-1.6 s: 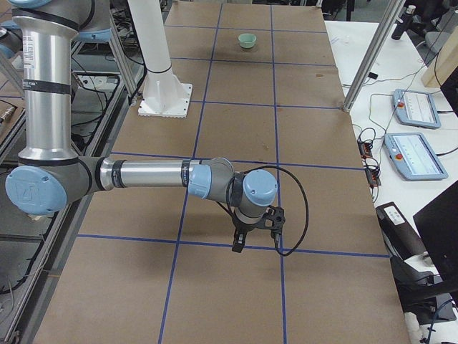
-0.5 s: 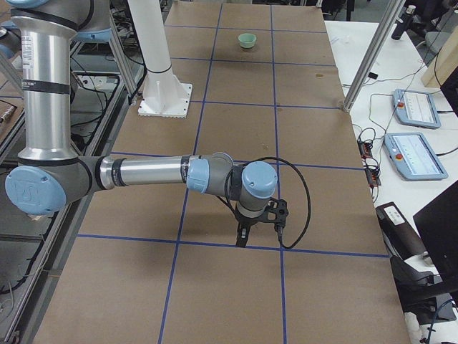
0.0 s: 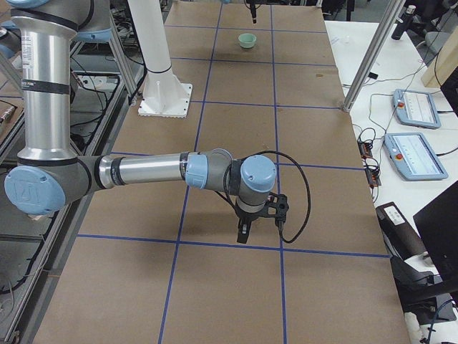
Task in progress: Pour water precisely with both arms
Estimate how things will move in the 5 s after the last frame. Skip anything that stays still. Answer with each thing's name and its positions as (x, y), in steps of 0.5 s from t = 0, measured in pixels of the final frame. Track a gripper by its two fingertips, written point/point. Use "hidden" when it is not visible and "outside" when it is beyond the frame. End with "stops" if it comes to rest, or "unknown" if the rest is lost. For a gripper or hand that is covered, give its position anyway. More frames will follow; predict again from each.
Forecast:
green bowl: (247, 41) (247, 41) (247, 41) (249, 37) (252, 34) (255, 44) (260, 62) (263, 78) (261, 86) (259, 94) (257, 100)
robot's left gripper: (253, 22)/(254, 27) (249, 31)/(250, 37) (247, 36)/(247, 41) (246, 40)/(246, 41) (251, 33)/(251, 33) (262, 37)/(263, 37) (262, 61)/(262, 61) (257, 79)/(257, 79) (254, 94)/(254, 94) (254, 94)/(256, 97) (259, 76)/(265, 83)
robot's right gripper: (245, 212)/(241, 238) (245, 212)/(241, 238) (246, 212)/(242, 237) (247, 211)/(244, 237) (248, 211)/(245, 236) (249, 210)/(245, 235) (247, 210)/(244, 236) (246, 212)/(242, 237) (246, 212)/(242, 238) (247, 211)/(244, 237) (261, 196)/(260, 221)

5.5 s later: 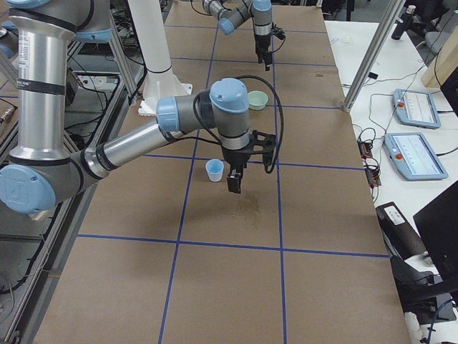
robot's right gripper: (245, 169)/(240, 193) (212, 156)/(200, 177) (213, 142)/(198, 159) (222, 135)/(208, 147) (219, 134)/(206, 144) (209, 132)/(195, 142) (203, 135)/(188, 144) (204, 143)/(190, 152) (206, 151)/(193, 161) (212, 160)/(199, 170) (217, 164)/(204, 174)

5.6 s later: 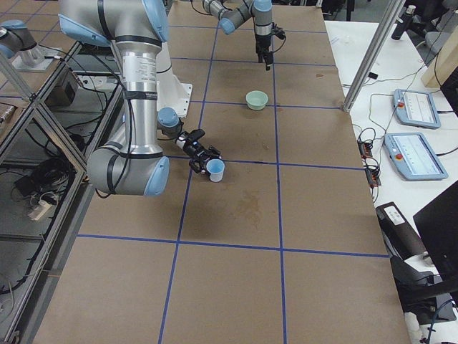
light blue cup: (215, 170) (217, 170) (220, 169) (231, 162) (242, 155) (250, 143) (257, 129) (264, 115) (263, 105) (257, 97) (251, 90)
robot's left gripper: (261, 65)/(268, 71) (261, 65)/(268, 71) (261, 64)/(268, 71) (261, 64)/(268, 71) (263, 63)/(269, 70) (269, 56)/(274, 63) (274, 48)/(279, 57) (277, 44)/(281, 52) (280, 38)/(284, 47) stops
robot's right gripper: (223, 165)/(211, 176) (226, 168)/(214, 179) (228, 171)/(219, 179) (236, 165)/(226, 173) (248, 156)/(241, 164) (257, 147)/(254, 156) (261, 133)/(261, 143) (267, 111)/(270, 119) (263, 100)/(270, 108) (256, 91)/(264, 99) (248, 87)/(258, 93)

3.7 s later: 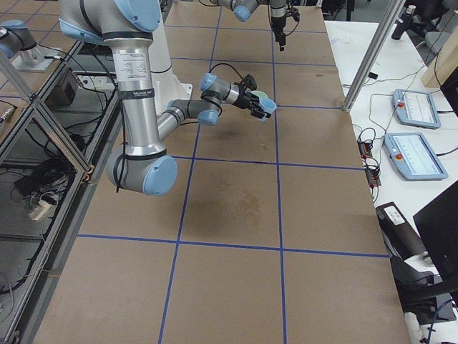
light blue cup: (266, 109) (260, 102) (255, 94) (250, 90) (250, 94) (250, 98) (251, 99) (252, 97) stops
robot's left gripper: (279, 41)/(282, 50) (281, 37)/(284, 46) (280, 36)/(284, 45) (282, 34)/(285, 43) stops
robot's right gripper: (267, 103)/(271, 112) (260, 97)/(267, 105) (252, 88)/(262, 95) (247, 89)/(257, 95) (247, 94)/(257, 99) (245, 97)/(256, 101) (249, 95)/(259, 99) (250, 95)/(260, 98) (250, 95)/(260, 98) (248, 98)/(259, 101) (247, 99)/(258, 101)

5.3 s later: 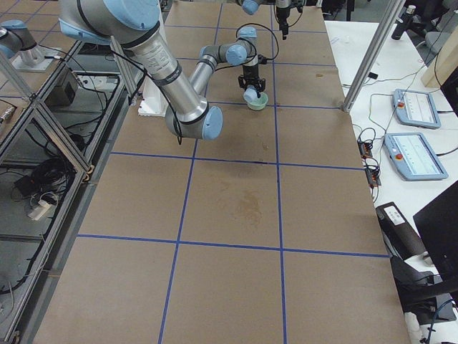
light blue cup: (250, 95) (251, 94) (252, 93) (253, 92) (257, 121) (261, 151) (259, 172) (251, 187) (244, 201) (235, 203) (228, 205)
robot's right gripper: (247, 96)/(258, 98) (247, 97)/(258, 99) (248, 96)/(259, 98) (251, 92)/(261, 97) (267, 114)/(274, 121) (269, 155)/(268, 163) (267, 182)/(257, 190) (261, 193)/(250, 203) (253, 205)/(240, 213) (243, 208)/(229, 214) (235, 213)/(221, 218)

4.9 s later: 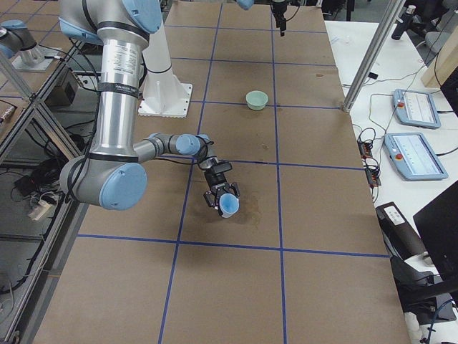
light blue cup: (228, 205) (226, 208) (224, 211) (222, 213) stops
robot's left gripper: (278, 29)/(282, 37) (277, 28)/(281, 36) (277, 28)/(281, 36) (277, 28)/(281, 36) (277, 28)/(281, 36) (277, 29)/(281, 36) (277, 28)/(281, 36) (275, 28)/(279, 35) (274, 30)/(278, 38) (270, 38)/(273, 45) (261, 55)/(265, 61)
robot's right gripper: (236, 212)/(221, 217) (233, 216)/(218, 221) (233, 218)/(218, 222) (233, 220)/(215, 226) (233, 219)/(213, 225) (232, 213)/(212, 219) (231, 210)/(211, 215) (240, 203)/(218, 207) (268, 190)/(249, 191) (297, 186)/(287, 187) (306, 193)/(307, 201)

